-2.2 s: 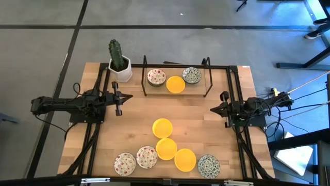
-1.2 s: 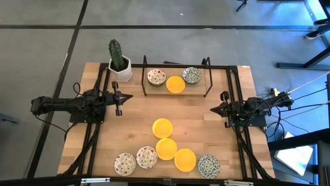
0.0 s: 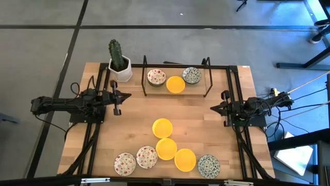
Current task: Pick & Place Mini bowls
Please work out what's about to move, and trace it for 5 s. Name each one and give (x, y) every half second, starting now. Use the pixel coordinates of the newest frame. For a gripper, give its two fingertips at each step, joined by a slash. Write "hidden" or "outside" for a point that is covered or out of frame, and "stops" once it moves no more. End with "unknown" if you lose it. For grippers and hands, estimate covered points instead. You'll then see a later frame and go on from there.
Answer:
robot's right gripper: (210, 108)/(210, 108) (211, 108)/(211, 107) (211, 108)/(210, 108) (210, 108)/(210, 108) (210, 109)/(210, 108) (210, 109)/(210, 109) (210, 111)/(210, 111) (197, 119)/(197, 119) (176, 127)/(176, 120) (164, 127)/(163, 119) (164, 126)/(164, 119)

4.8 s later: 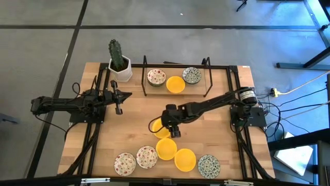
yellow mini bowl: (162, 128) (162, 128) (163, 127) (166, 116) (168, 106) (170, 95) (173, 88) (176, 83) stops
robot's right gripper: (165, 128)/(164, 121) (164, 121)/(165, 114) (165, 123)/(166, 117) (165, 121)/(165, 117) (165, 114)/(166, 113) (171, 85)/(171, 85) (177, 74)/(177, 74) (177, 75)/(177, 75) (174, 77)/(174, 76) stops

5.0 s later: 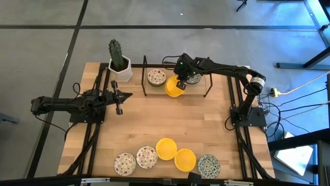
robot's right gripper: (176, 78)/(176, 77) (176, 78)/(176, 77) (173, 75)/(174, 72) (176, 97)/(176, 97) (175, 103)/(175, 103) (174, 98)/(174, 98) (174, 95)/(174, 95) (173, 94)/(173, 94) (173, 102)/(173, 102) (202, 114)/(202, 114) (199, 119)/(199, 119)

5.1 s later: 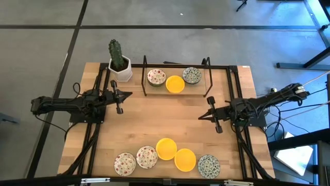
yellow mini bowl: (166, 149) (166, 149) (166, 149) (166, 149) (166, 149) (166, 149) (166, 148) (168, 145) (171, 140) (173, 122) (185, 127)
robot's right gripper: (199, 118)/(199, 118) (199, 119)/(199, 118) (199, 118)/(198, 117) (185, 123)/(185, 123) (167, 141)/(167, 140) (167, 142)/(164, 134) (167, 142)/(164, 133) (165, 137)/(165, 135) (166, 130)/(166, 130) (169, 111)/(169, 111) (181, 115)/(181, 115)

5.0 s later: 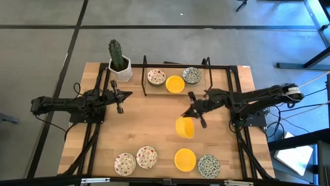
yellow mini bowl: (185, 127) (187, 126) (189, 125) (189, 123) (189, 123) (189, 123) (187, 119) (181, 99) (174, 86) (174, 83) (175, 82)
robot's right gripper: (181, 115)/(181, 115) (187, 113)/(187, 113) (187, 113)/(187, 112) (187, 112)/(187, 111) (187, 112)/(187, 111) (187, 112)/(187, 111) (187, 109)/(187, 108) (183, 86)/(183, 86) (175, 77)/(175, 77) (177, 74)/(177, 74) (177, 74)/(177, 74)

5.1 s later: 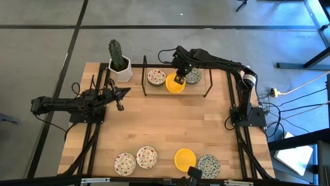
robot's right gripper: (177, 74)/(177, 74) (177, 74)/(177, 74) (177, 74)/(177, 73) (177, 74)/(177, 74) (177, 76)/(177, 76) (175, 77)/(176, 74) (171, 77)/(172, 74) (170, 115)/(170, 115) (194, 129)/(194, 128) (198, 117)/(198, 117) (197, 115)/(197, 114)

